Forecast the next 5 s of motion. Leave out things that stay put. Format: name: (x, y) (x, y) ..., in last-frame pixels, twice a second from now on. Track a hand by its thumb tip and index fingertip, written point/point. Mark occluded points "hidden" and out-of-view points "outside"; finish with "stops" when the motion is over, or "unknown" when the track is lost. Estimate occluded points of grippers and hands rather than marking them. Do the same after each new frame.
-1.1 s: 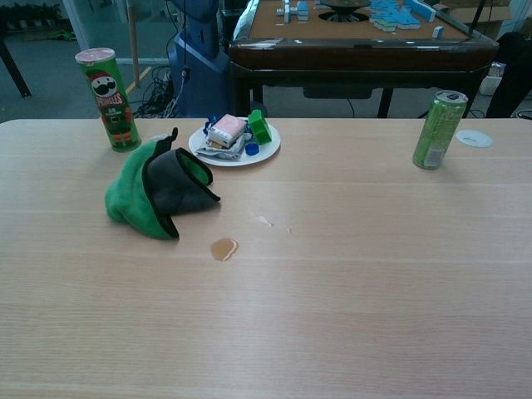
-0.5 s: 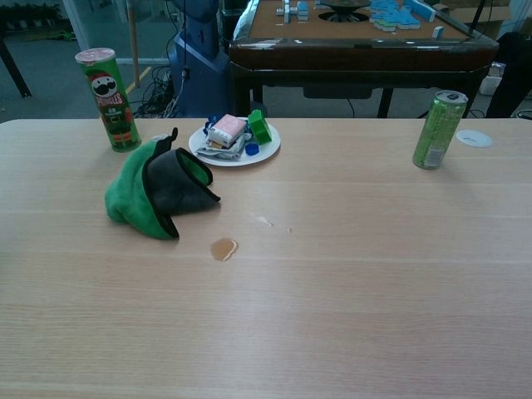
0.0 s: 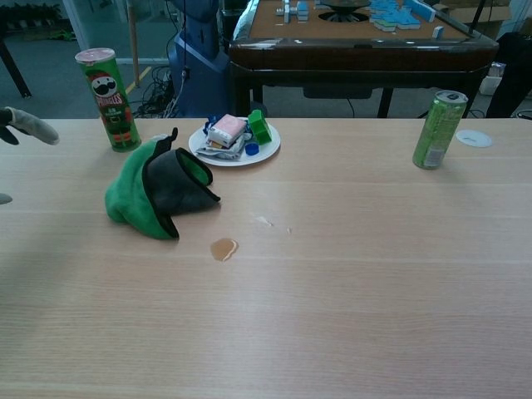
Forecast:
green and grey cloth: (158, 190) (158, 190) (158, 190) (158, 195) (147, 202) (161, 201) (187, 233) (217, 257) (220, 258) (206, 233) (219, 248)
left robot hand: (11, 199)/(56, 140) (102, 195)/(148, 131) (139, 190)/(185, 136) (138, 204)/(184, 164) (143, 206)/(163, 174) (164, 202)/(178, 166) (196, 238)/(211, 199) (236, 276)/(257, 232) (228, 268)/(249, 227) (202, 234)/(217, 198) (216, 251)/(230, 214)

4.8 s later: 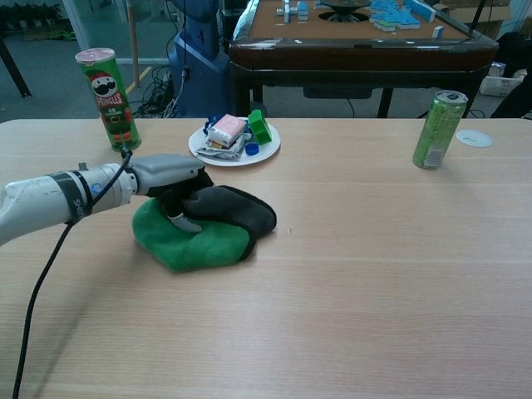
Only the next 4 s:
green and grey cloth: (204, 227) (243, 280) (244, 280) (206, 219) (182, 176) (184, 175) (191, 185) stops
left robot hand: (200, 229)/(212, 195) (240, 284)/(257, 244) (237, 284)/(255, 244) (201, 222)/(213, 186) (180, 174)/(188, 138) (170, 160)/(185, 110) (140, 157)/(161, 96) (71, 157)/(93, 91) (10, 166)/(32, 96)

